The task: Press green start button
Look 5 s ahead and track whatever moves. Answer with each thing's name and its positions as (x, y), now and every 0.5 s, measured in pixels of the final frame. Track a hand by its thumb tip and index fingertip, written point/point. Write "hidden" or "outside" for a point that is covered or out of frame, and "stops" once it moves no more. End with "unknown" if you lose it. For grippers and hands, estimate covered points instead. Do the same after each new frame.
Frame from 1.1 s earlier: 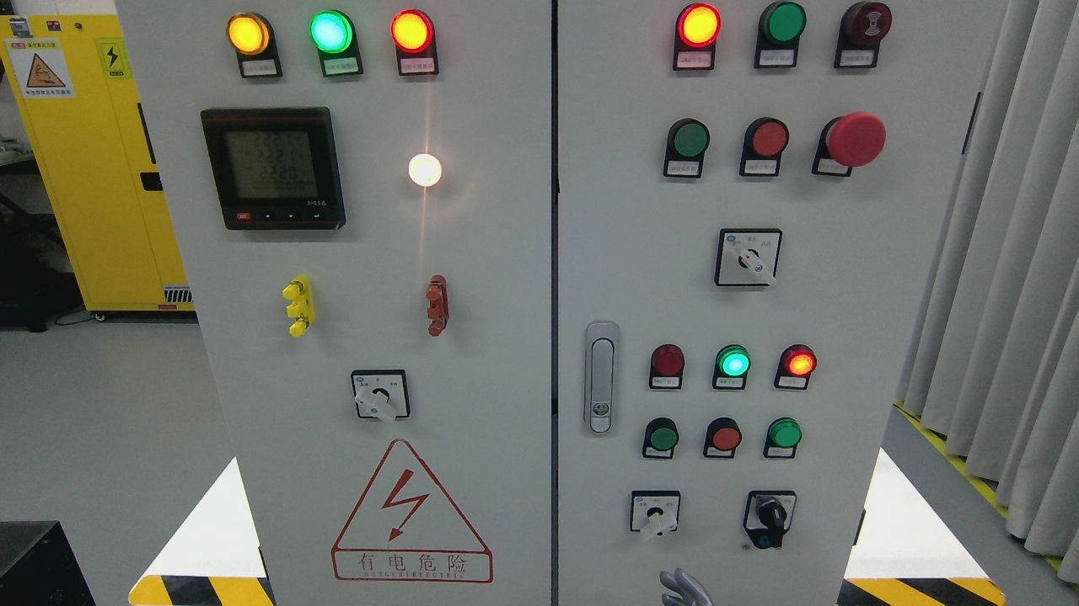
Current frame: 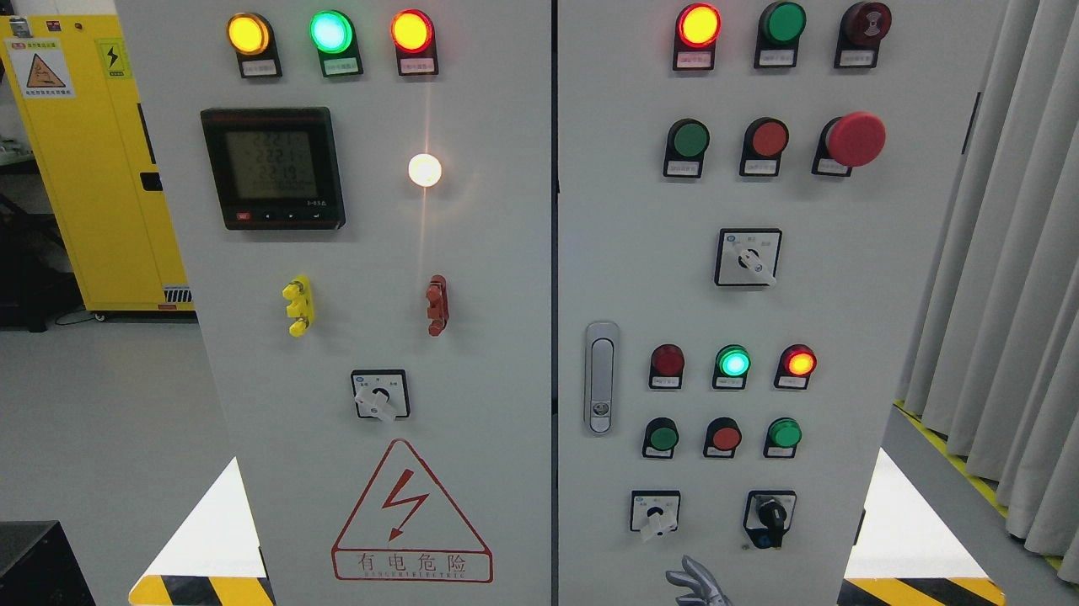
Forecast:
right robot hand: (654, 604)/(666, 574) (654, 602)/(652, 521) (685, 547)/(668, 470) (693, 525)/(671, 455) (693, 514)/(670, 449) (691, 510)/(667, 444) (689, 506)/(666, 443) (689, 507)/(667, 442) (691, 510)/(670, 442) (693, 513)/(672, 441) (679, 549)/(685, 465)

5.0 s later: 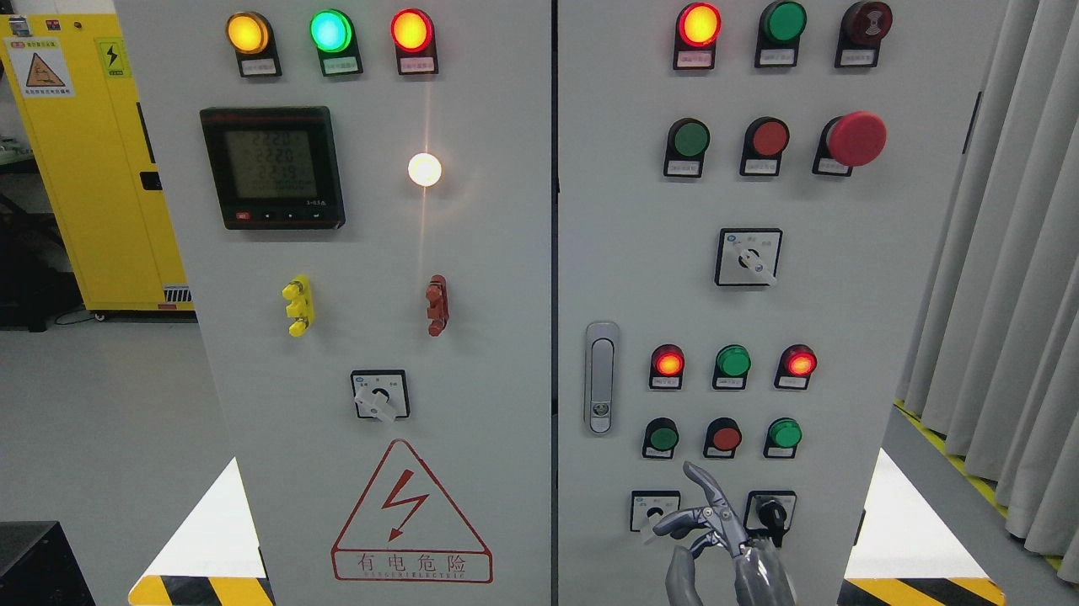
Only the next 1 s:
right robot hand: (679, 549)/(685, 465) (661, 577)/(668, 490) (651, 589)/(678, 478)

